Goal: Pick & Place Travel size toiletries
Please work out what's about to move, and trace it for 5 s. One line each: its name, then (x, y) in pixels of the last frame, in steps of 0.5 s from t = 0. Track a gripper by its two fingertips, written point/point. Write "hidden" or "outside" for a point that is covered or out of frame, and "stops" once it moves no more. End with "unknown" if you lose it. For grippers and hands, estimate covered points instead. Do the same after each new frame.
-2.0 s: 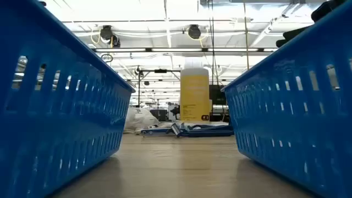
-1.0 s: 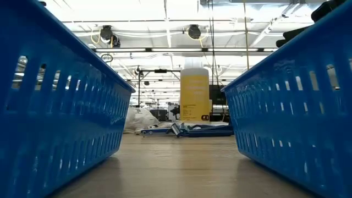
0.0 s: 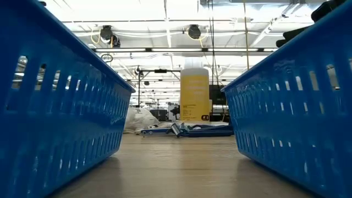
black robot gripper: (276, 43)/(283, 35) (276, 43)/(283, 35) (276, 43)/(283, 35) (276, 42)/(283, 34) (276, 43)/(283, 33) (275, 44)/(283, 45) (248, 53)/(252, 60) (214, 87)/(226, 90) (203, 118)/(222, 119) (204, 124)/(223, 124) (208, 124)/(217, 125)

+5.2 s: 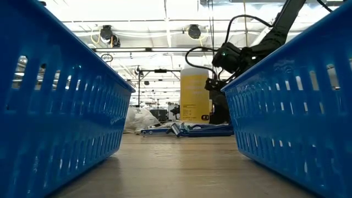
white and blue toothbrush: (200, 125) (197, 95) (222, 47) hidden hidden hidden hidden hidden hidden hidden hidden
black robot gripper: (210, 124)/(215, 125) (204, 95)/(209, 96) (235, 50)/(240, 52) (285, 27)/(291, 30) (323, 18)/(329, 21) outside outside outside outside (252, 33)/(257, 33) (208, 77)/(214, 79)

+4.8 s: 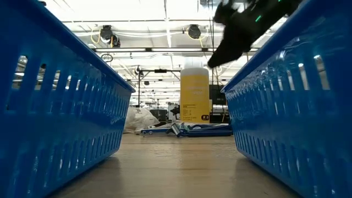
white and blue toothbrush: (202, 126) (202, 126) (202, 123) (202, 116) (234, 78) (289, 21) hidden hidden hidden hidden hidden
black robot gripper: (208, 64)/(211, 67) (210, 102)/(219, 103) (210, 122)/(222, 123) (209, 117)/(215, 118) (236, 81)/(241, 82) (282, 24)/(289, 25) outside outside outside outside outside

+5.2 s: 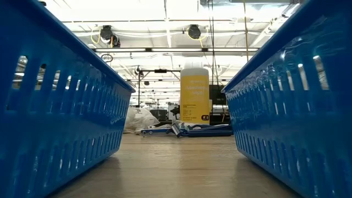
black robot gripper: outside (256, 76)/(268, 79) (222, 102)/(237, 104) (226, 116)/(240, 117) (228, 124)/(237, 125) (225, 123)/(230, 123) (221, 118)/(225, 119) (212, 114)/(228, 116) (208, 116)/(223, 118) (206, 120)/(216, 121) (203, 124)/(209, 125)

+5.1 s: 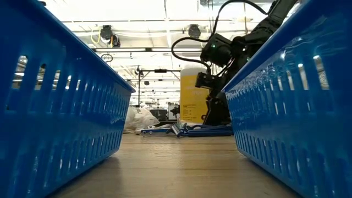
white and green toothbrush: (203, 125) (201, 86) (242, 9) hidden hidden hidden hidden hidden hidden hidden hidden
black robot gripper: (203, 125)/(207, 125) (195, 87)/(199, 90) (256, 31)/(267, 38) outside outside outside outside outside (200, 67)/(210, 72) (208, 114)/(223, 114) (208, 123)/(215, 123)

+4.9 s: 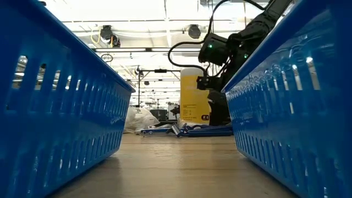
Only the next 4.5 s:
white and red toothbrush: (206, 125) (203, 125) (203, 125) (203, 125) (203, 125) (203, 125) (225, 71) (252, 4) hidden hidden
black robot gripper: (210, 125)/(217, 125) (203, 115)/(206, 115) (216, 54)/(221, 56) (204, 79)/(207, 80) (202, 119)/(215, 119) (204, 125)/(210, 125) (232, 80)/(237, 82) (266, 23)/(273, 28) outside outside

